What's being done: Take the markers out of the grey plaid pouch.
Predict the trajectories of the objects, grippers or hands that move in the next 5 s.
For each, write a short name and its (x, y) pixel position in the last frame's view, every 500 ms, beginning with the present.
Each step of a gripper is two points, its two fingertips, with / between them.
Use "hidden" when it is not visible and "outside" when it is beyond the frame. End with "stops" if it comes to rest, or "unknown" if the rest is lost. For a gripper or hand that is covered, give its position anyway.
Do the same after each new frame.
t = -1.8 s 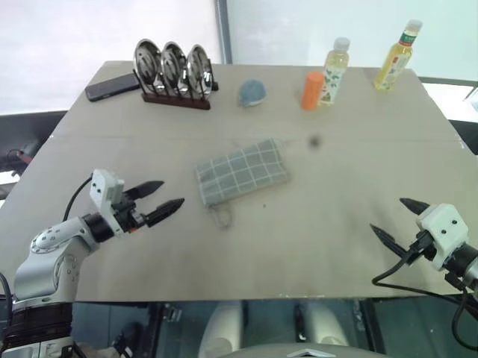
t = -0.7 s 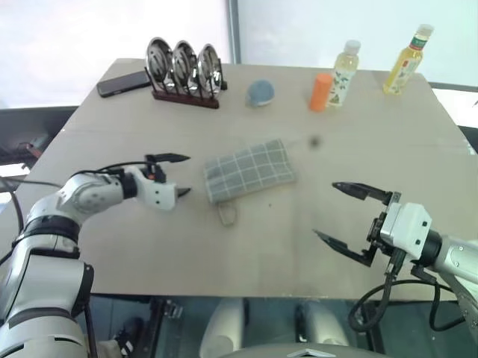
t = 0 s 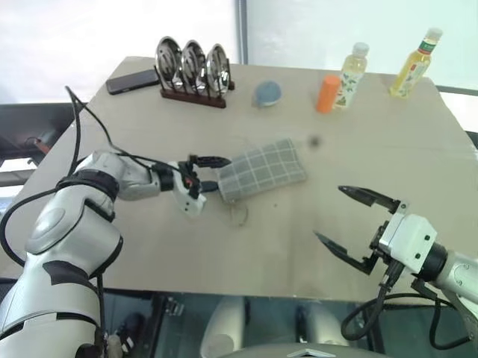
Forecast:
grey plaid pouch: (261, 171) (277, 169) (282, 159) (298, 183) (303, 197) (309, 197) (311, 193) (307, 178) (308, 172) (310, 178) (310, 182)
left gripper: (232, 161)/(224, 186) (246, 177)/(243, 188) (249, 164)/(248, 169) (254, 167)/(253, 175) (256, 172)/(254, 189) (259, 176)/(258, 188) (268, 171)/(268, 175) (265, 162)/(265, 166) (263, 162)/(264, 167) (267, 172)/(267, 176) (269, 179)/(268, 182)
right gripper: (338, 187)/(314, 231) (341, 186)/(315, 230) (338, 183)/(313, 227) (339, 186)/(313, 224) (336, 191)/(310, 225) (336, 193)/(310, 226) (325, 184)/(301, 212) (309, 166)/(287, 185) (279, 165)/(268, 174) (330, 169)/(327, 173) (372, 168)/(371, 172)

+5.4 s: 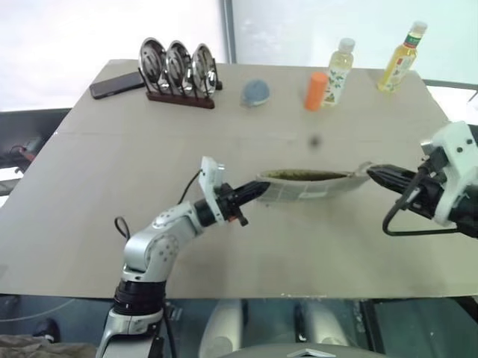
grey plaid pouch: (312, 185) (312, 194) (310, 198) (307, 196) (303, 192) (303, 192) (303, 191) (298, 190) (302, 186) (295, 180) (290, 175)
green highlighter: hidden hidden hidden hidden hidden hidden hidden hidden hidden (361, 132) (379, 176)
red and black marker: hidden hidden hidden hidden hidden hidden hidden hidden hidden (298, 177) (284, 169)
left gripper: (270, 182)/(270, 185) (274, 190)/(274, 193) (276, 197)/(276, 200) (273, 200)/(274, 204) (271, 194)/(272, 197) (273, 197)/(274, 200) (274, 200)/(275, 203) (277, 207)/(277, 210) (272, 192)/(272, 195) (259, 182)/(260, 185) (255, 182)/(256, 185)
right gripper: (369, 168)/(367, 172) (318, 178)/(316, 182) (291, 189)/(289, 195) (294, 191)/(291, 201) (291, 193)/(287, 201) (294, 191)/(290, 200) (297, 188)/(292, 199) (298, 183)/(289, 196) (318, 131)/(312, 138) (354, 121)/(351, 125) (368, 164)/(366, 167)

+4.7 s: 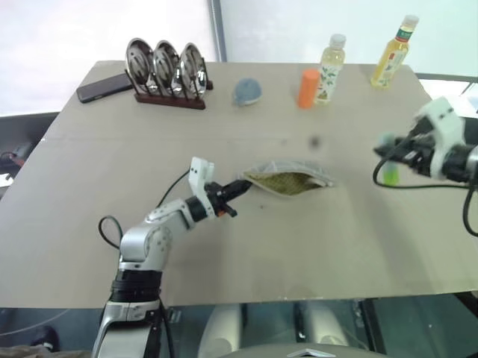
grey plaid pouch: (287, 177) (292, 174) (305, 180) (308, 194) (308, 198) (293, 186) (299, 181) (298, 172) (298, 171) (294, 178) (299, 172)
green highlighter: (388, 160) (373, 186) hidden hidden (370, 185) (364, 181) hidden hidden hidden hidden (365, 181)
left gripper: (251, 181)/(252, 184) (258, 182)/(258, 185) (273, 191)/(274, 194) (280, 204)/(280, 207) (282, 208)/(282, 210) (279, 207)/(280, 210) (274, 193)/(275, 196) (269, 185)/(270, 188) (271, 182)/(272, 185) (279, 189)/(279, 192) (271, 179)/(272, 183)
right gripper: (376, 148)/(374, 151) (363, 175)/(361, 178) (331, 167)/(321, 182) (307, 185)/(303, 195) (303, 192)/(299, 203) (291, 181)/(284, 196) (295, 182)/(291, 191) (310, 177)/(306, 186) (300, 172)/(296, 181) (295, 174)/(290, 183) (292, 171)/(286, 179)

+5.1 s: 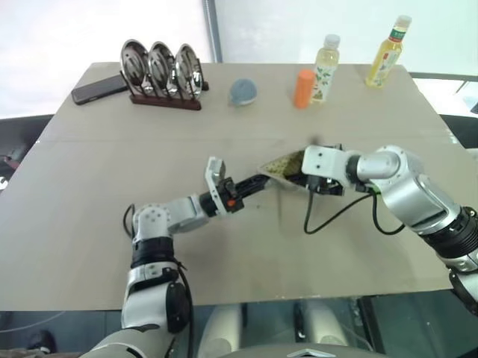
grey plaid pouch: (300, 170) (292, 169) (302, 173) (317, 176) (315, 164) (315, 162) (299, 157) (282, 157) (272, 158) (236, 149) (196, 158)
red and black marker: hidden hidden hidden hidden hidden hidden (390, 141) (416, 180) (406, 189) (397, 195) (404, 195)
left gripper: (269, 176)/(270, 181) (271, 180)/(272, 184) (276, 183)/(277, 187) (285, 169)/(286, 172) (280, 167)/(280, 170) (273, 161)/(274, 164) (261, 163)/(262, 166) (243, 169)/(245, 172) (235, 172)/(237, 175) (196, 162)/(198, 165) (167, 171)/(176, 185)
right gripper: (291, 170)/(285, 178) (293, 163)/(284, 181) (303, 164)/(295, 181) (309, 169)/(306, 175) (306, 163)/(303, 168) (303, 154)/(301, 157) (362, 142)/(360, 146) (409, 172)/(409, 180) (389, 173)/(379, 189) (371, 164)/(346, 187) (344, 187)/(322, 212)

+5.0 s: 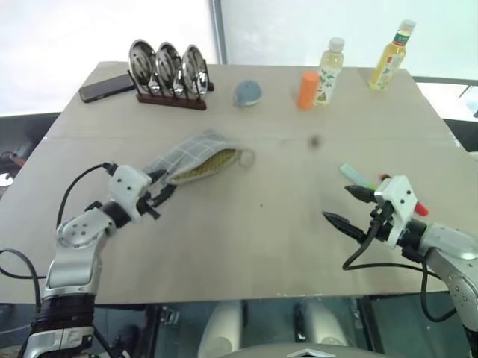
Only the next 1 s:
left gripper: (167, 171)/(176, 185) (169, 204)/(180, 217) (180, 199)/(199, 225)
right gripper: (344, 187)/(322, 212) (375, 218)/(353, 243) (421, 233)/(394, 260)

